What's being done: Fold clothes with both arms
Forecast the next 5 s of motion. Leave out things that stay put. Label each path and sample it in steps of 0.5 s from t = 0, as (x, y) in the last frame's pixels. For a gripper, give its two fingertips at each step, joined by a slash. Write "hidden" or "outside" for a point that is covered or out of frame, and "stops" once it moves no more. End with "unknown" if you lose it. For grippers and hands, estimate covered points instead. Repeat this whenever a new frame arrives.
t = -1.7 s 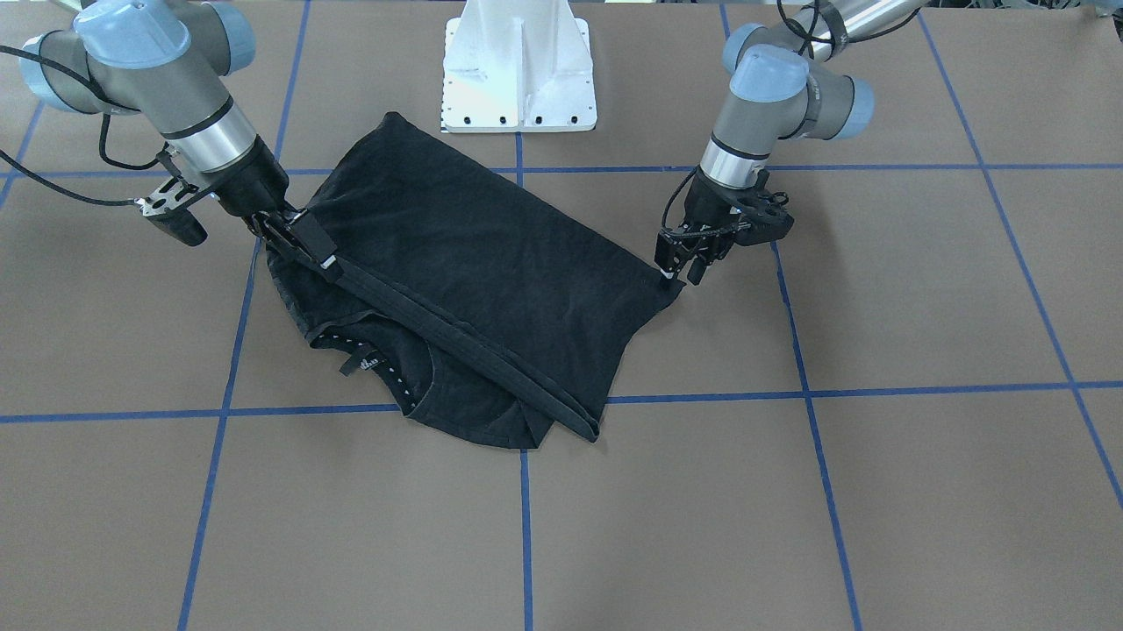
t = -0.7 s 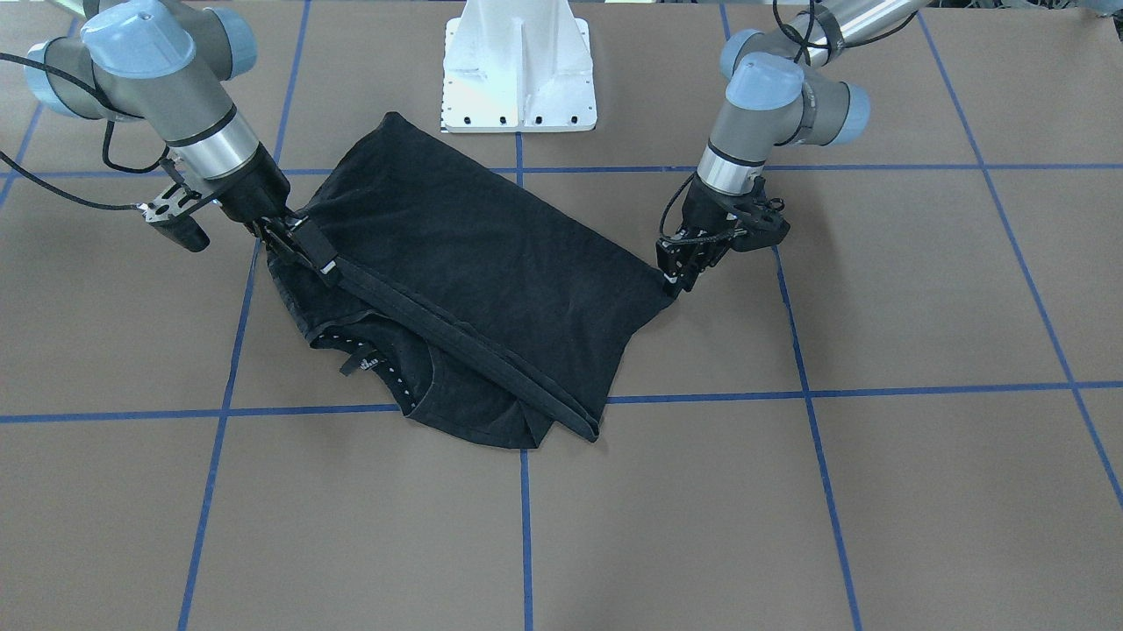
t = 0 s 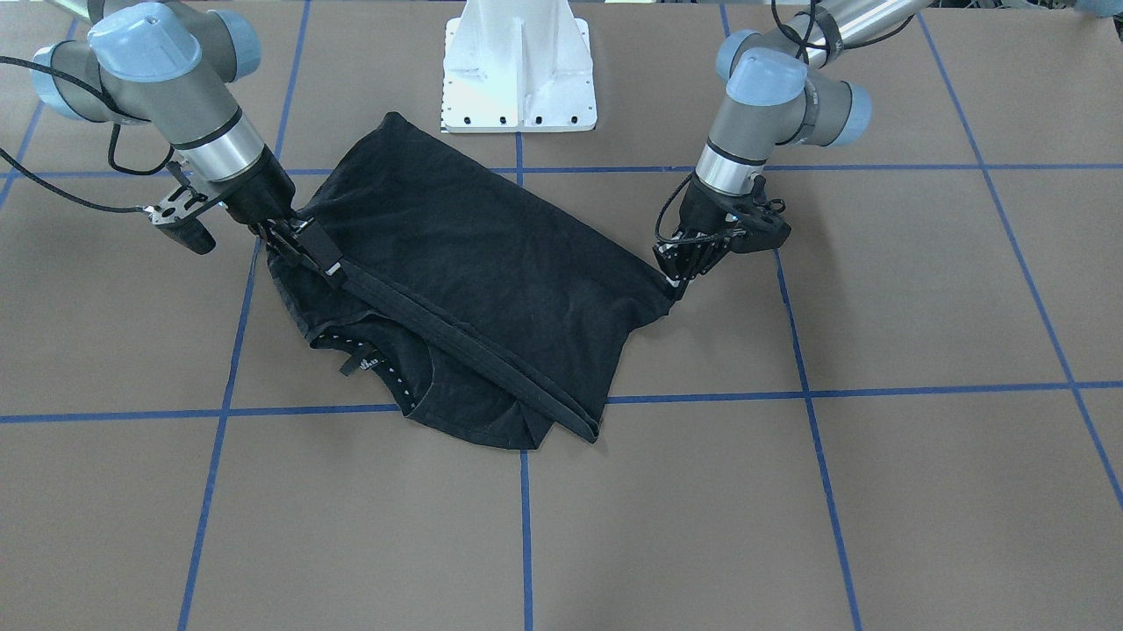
black T-shirt: (467, 284) (486, 326) (505, 367) (521, 403) (521, 403) (521, 403) (521, 403) (521, 403) (521, 403) (521, 403) (514, 392)
robot's left gripper: (671, 300)/(670, 300) (695, 404)/(693, 404) (672, 546)/(671, 546) (660, 577)/(657, 578) (705, 513)/(655, 516) (752, 465)/(702, 466) (761, 460)/(712, 462) (767, 458)/(718, 460) stops
robot's right gripper: (341, 285)/(301, 265) (347, 287)/(307, 269) (344, 294)/(305, 276) (370, 291)/(329, 277) (437, 260)/(390, 255) (466, 228)/(425, 235) (449, 222)/(429, 228) (448, 220)/(429, 226) (437, 225)/(437, 225) (422, 229)/(422, 229) (400, 216)/(400, 216)

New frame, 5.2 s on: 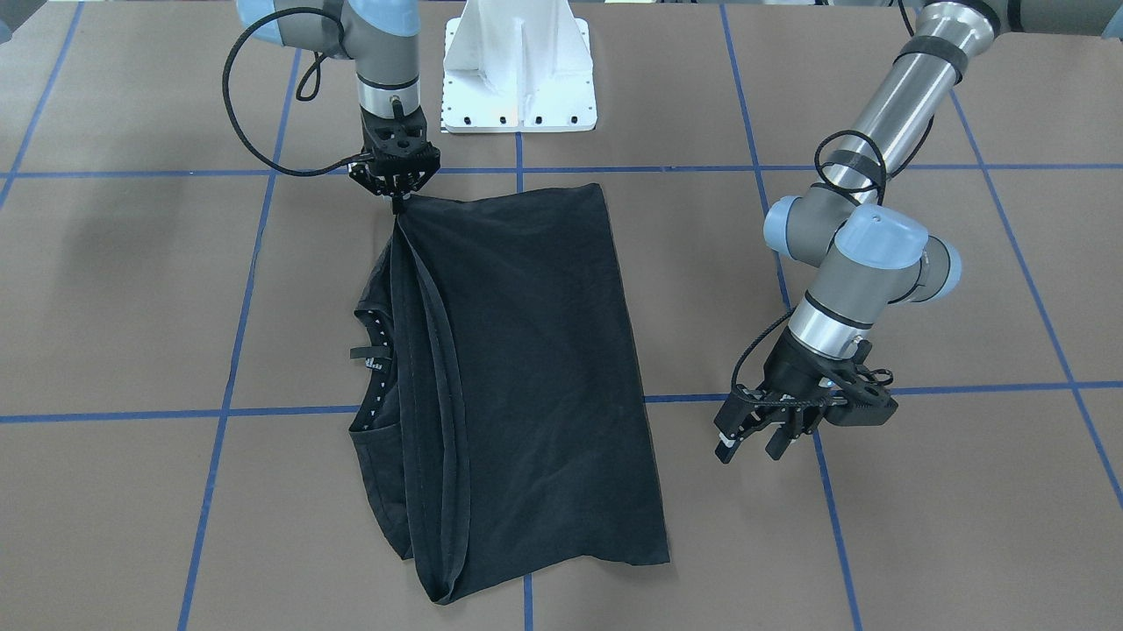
black T-shirt: (511, 387) (511, 387) (511, 387) (511, 387) (511, 387) (511, 387) (511, 387) (511, 387) (511, 387) (501, 367) (492, 347)
robot's left gripper: (768, 458)/(721, 460) (769, 458)/(722, 460) (768, 458)/(721, 460) (767, 457)/(720, 459) (767, 457)/(720, 459) (766, 457)/(719, 459) (766, 457)/(719, 459) (766, 456)/(719, 459) (760, 452)/(714, 455) (715, 363)/(680, 364) (662, 243)/(638, 242)
robot's right gripper: (398, 213)/(398, 213) (416, 211)/(390, 212) (434, 223)/(399, 215) (422, 243)/(391, 231) (417, 251)/(387, 238) (420, 250)/(388, 237) (422, 251)/(394, 239) (414, 247)/(407, 244) (414, 241)/(412, 240) (412, 213)/(410, 212) (404, 188)/(401, 187)

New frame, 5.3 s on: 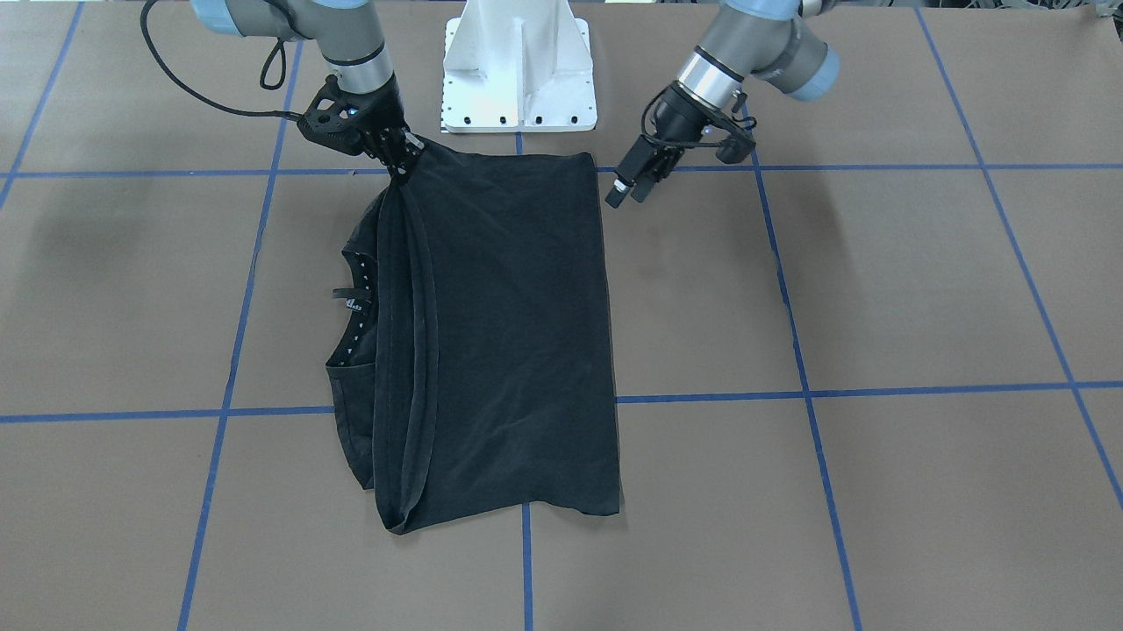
black T-shirt: (486, 335) (486, 335) (486, 334) (485, 332) (484, 334) (482, 345) (480, 355) (478, 375) (474, 398) (468, 413) (463, 424)
robot's left gripper: (632, 202)/(609, 206) (590, 161)/(566, 171) (595, 158)/(570, 169) (585, 165)/(576, 169) (566, 137)/(565, 138) (566, 141)/(566, 142) (582, 196)/(582, 197) (589, 270)/(589, 271) (611, 338)/(611, 339) (612, 395)/(612, 396) (640, 495)/(635, 505)
robot's right gripper: (403, 183)/(401, 183) (406, 182)/(404, 181) (407, 180)/(405, 179) (407, 180)/(406, 179) (409, 174)/(408, 173) (401, 180)/(399, 178) (391, 221)/(390, 219) (380, 299)/(379, 297) (368, 361)/(367, 358) (369, 420)/(368, 417) (368, 509)/(360, 485)

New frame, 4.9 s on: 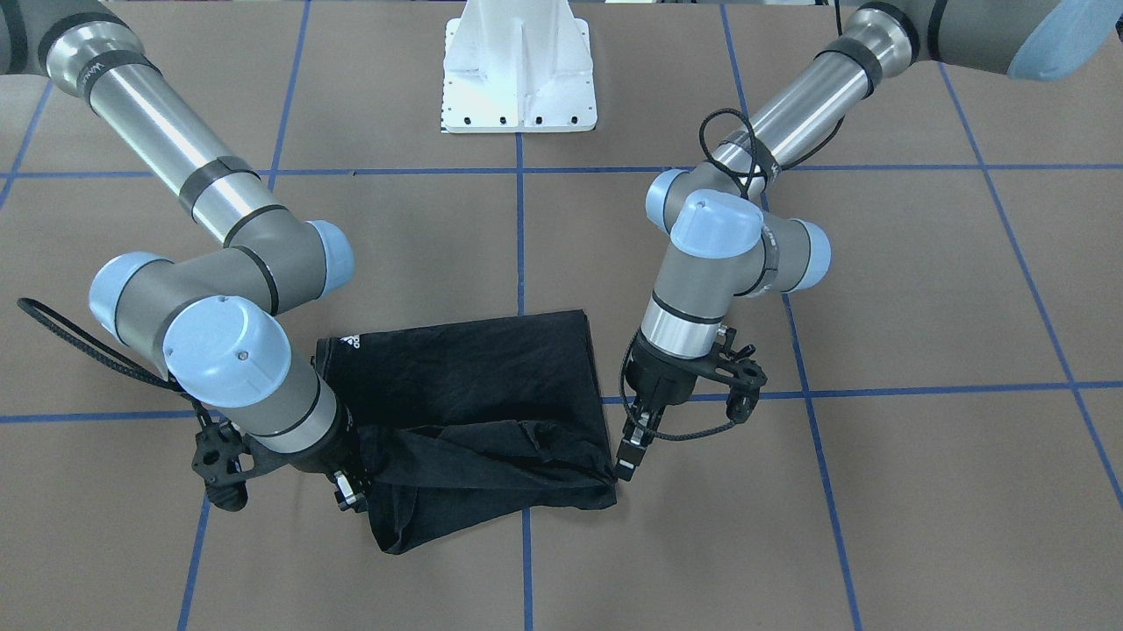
robot's left gripper: (625, 471)/(623, 474) (674, 501)/(656, 539) (706, 453)/(681, 490) (787, 438)/(762, 470) (798, 438)/(775, 470) (804, 438)/(781, 470) (809, 437)/(786, 470) (863, 417)/(825, 431) (1052, 385)/(989, 377) outside outside
robot's right gripper: (363, 478)/(360, 470) (362, 548)/(339, 485) (438, 445)/(401, 398) (492, 389)/(458, 361) (505, 410)/(503, 408) (502, 507)/(502, 507) (376, 576)/(376, 576) (123, 555)/(123, 555) outside outside outside

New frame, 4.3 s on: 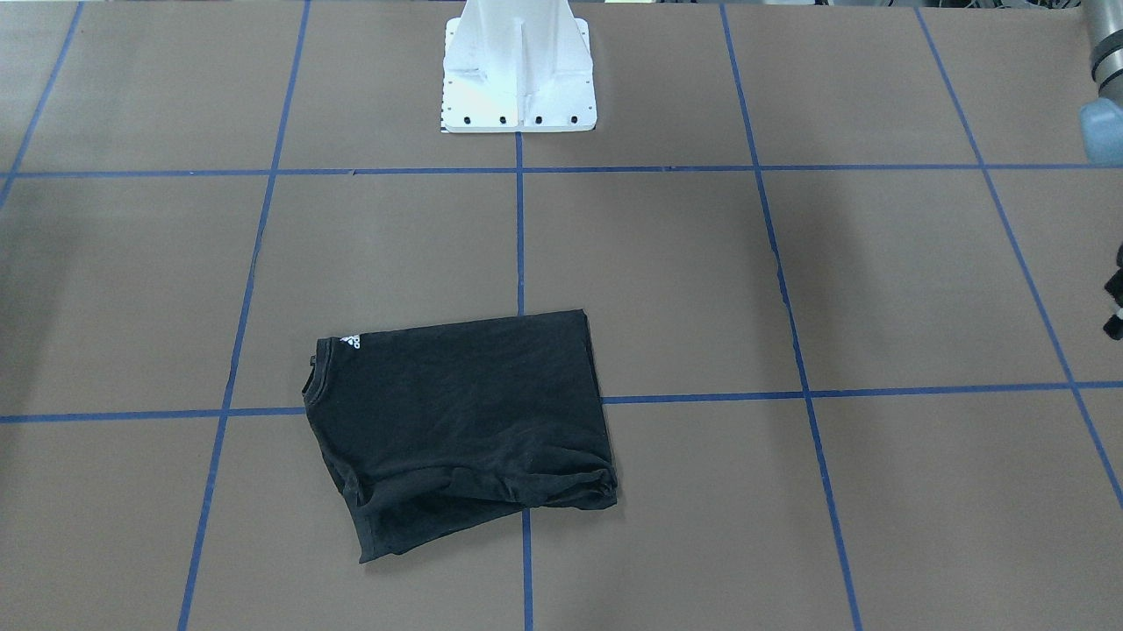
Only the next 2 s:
black T-shirt: (461, 426) (461, 426) (461, 426) (459, 428) (442, 440)
metal reacher tongs: hidden hidden hidden (263, 604) (312, 561)
robot's left gripper: outside/(1110, 338) outside outside outside outside

